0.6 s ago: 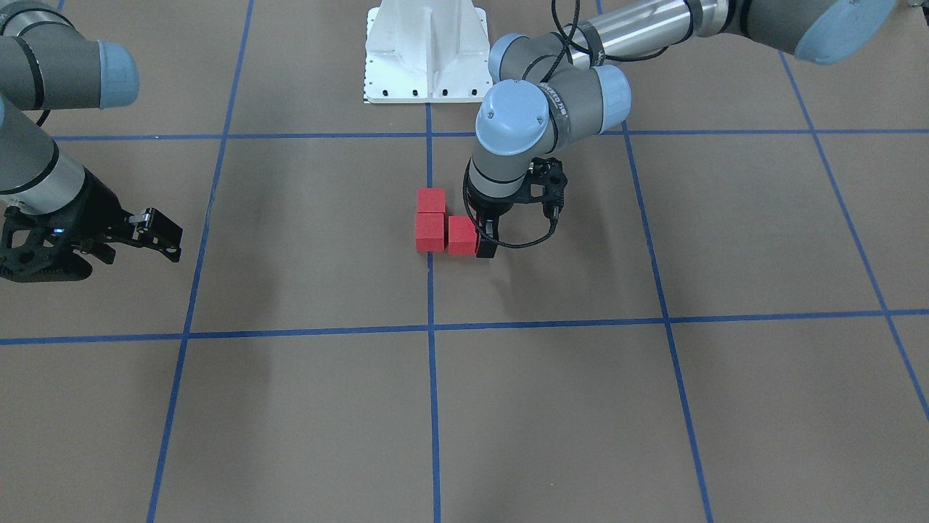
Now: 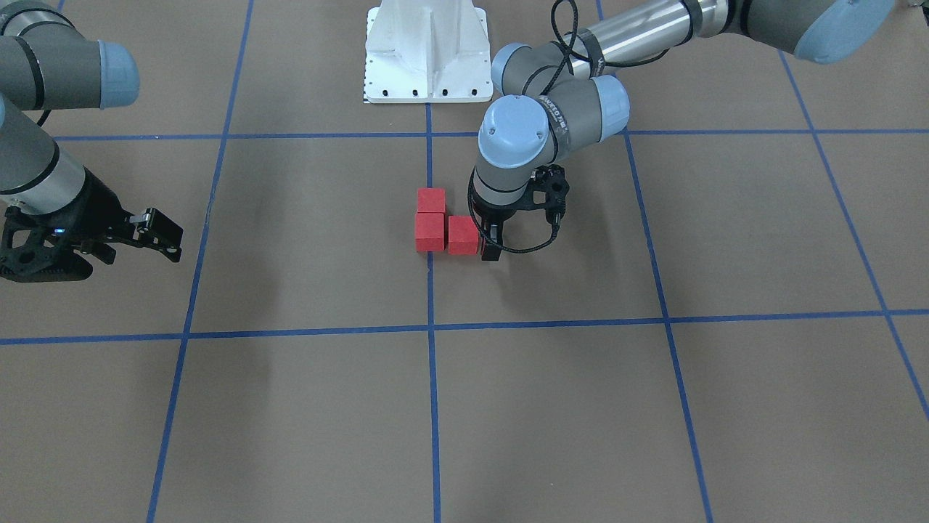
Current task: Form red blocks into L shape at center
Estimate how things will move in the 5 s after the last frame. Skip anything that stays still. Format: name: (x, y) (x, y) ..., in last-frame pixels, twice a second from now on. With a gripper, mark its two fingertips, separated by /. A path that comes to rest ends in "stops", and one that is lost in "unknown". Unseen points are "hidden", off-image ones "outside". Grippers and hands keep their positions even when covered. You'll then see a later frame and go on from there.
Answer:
robot's left gripper: (487, 208)/(486, 253) (488, 207)/(487, 252) (491, 205)/(490, 250) (490, 202)/(489, 247) (490, 197)/(487, 242) (485, 193)/(483, 237) (482, 191)/(479, 235) (480, 189)/(478, 233) (495, 180)/(490, 223) (553, 159)/(537, 198) (654, 148)/(623, 177)
robot's right gripper: (177, 257)/(117, 259) (177, 258)/(116, 259) (176, 257)/(116, 259) (176, 257)/(115, 259) (176, 257)/(115, 259) (175, 257)/(115, 259) (175, 257)/(115, 258) (175, 257)/(115, 259) (175, 257)/(115, 259) (155, 263)/(93, 263) (87, 276)/(21, 278)

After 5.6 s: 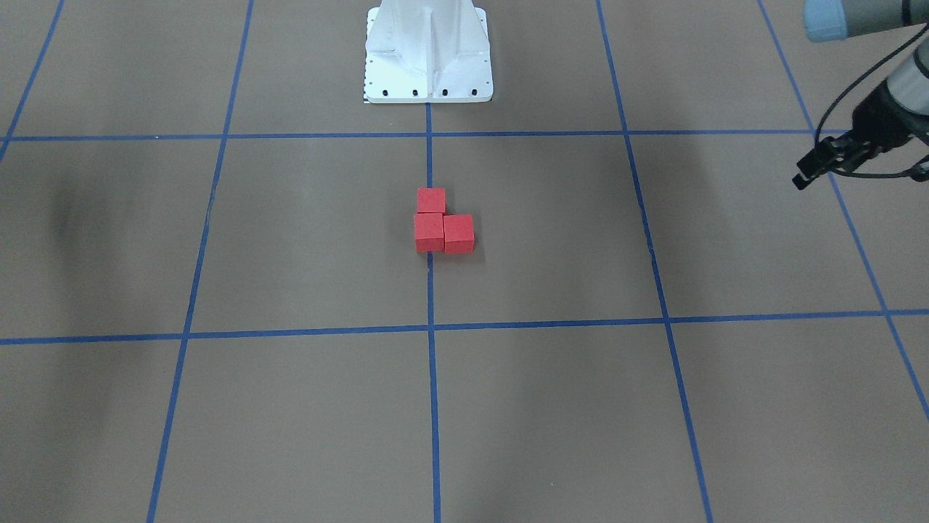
robot's left gripper: (846, 171)/(800, 185) outside/(916, 191) outside outside outside outside outside outside stops

